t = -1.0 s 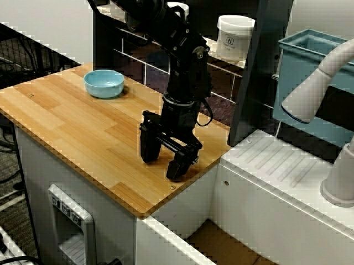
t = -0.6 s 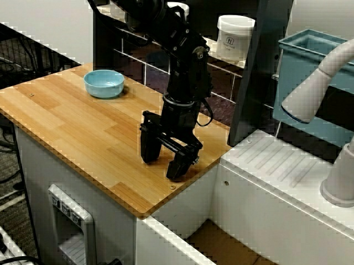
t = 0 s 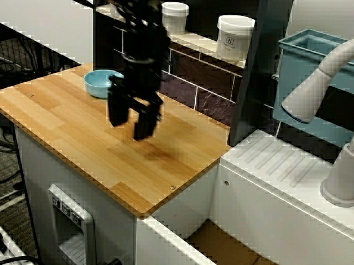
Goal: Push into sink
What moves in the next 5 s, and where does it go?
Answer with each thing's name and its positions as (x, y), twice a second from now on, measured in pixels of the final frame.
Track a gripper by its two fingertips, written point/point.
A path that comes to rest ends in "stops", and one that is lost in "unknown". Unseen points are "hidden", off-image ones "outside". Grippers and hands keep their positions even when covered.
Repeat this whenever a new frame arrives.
light blue bowl: (104, 84) (104, 84) (104, 84) (104, 84) (104, 84) (104, 84) (106, 92) (116, 113) (145, 130) (191, 151) (205, 188)
black robot gripper: (117, 124)/(141, 139) (112, 99)/(128, 114) (111, 87)/(123, 102) (105, 81)/(116, 96) (102, 84)/(114, 99) (101, 87)/(113, 104) (105, 96)/(119, 114) (120, 116)/(139, 136) (150, 138)/(174, 158) (196, 164)/(222, 183) (205, 203)/(231, 223)

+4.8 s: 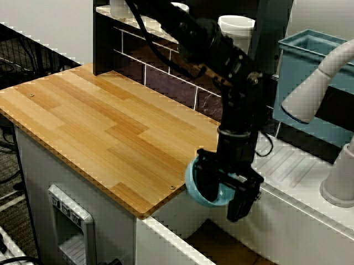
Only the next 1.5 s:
light blue bowl: (211, 182) (196, 196) stops
black robot gripper: (210, 200)/(235, 220) (198, 207)/(226, 227) stops

